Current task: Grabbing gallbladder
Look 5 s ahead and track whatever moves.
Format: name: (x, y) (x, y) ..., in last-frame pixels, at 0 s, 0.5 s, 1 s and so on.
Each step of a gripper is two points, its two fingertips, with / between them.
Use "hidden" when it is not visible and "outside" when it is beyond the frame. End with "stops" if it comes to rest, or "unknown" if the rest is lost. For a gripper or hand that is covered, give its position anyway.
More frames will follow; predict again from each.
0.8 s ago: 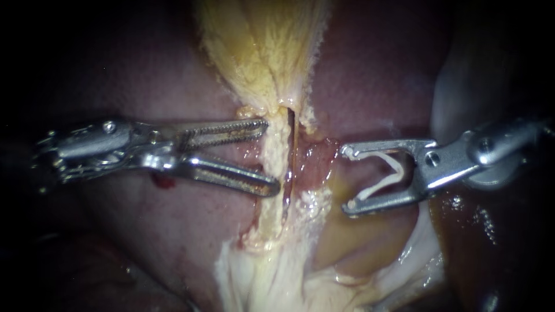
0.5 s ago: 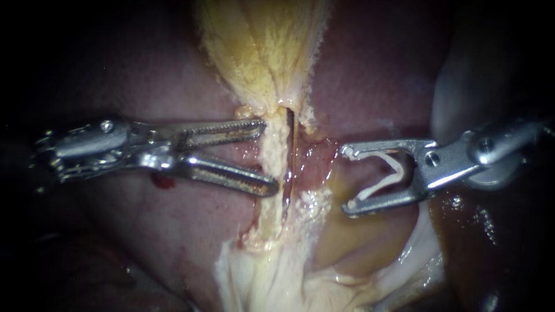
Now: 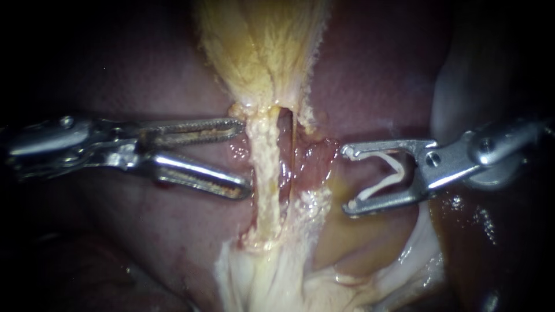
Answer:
left gripper: (244, 127)/(250, 192) (226, 103)/(234, 167) (237, 101)/(245, 166) (248, 99)/(257, 165) (264, 120)/(271, 184) (261, 115)/(269, 171) (258, 110)/(267, 159) (256, 105)/(265, 146) (261, 120)/(261, 133) (246, 120)/(245, 131) (229, 109)/(225, 121)

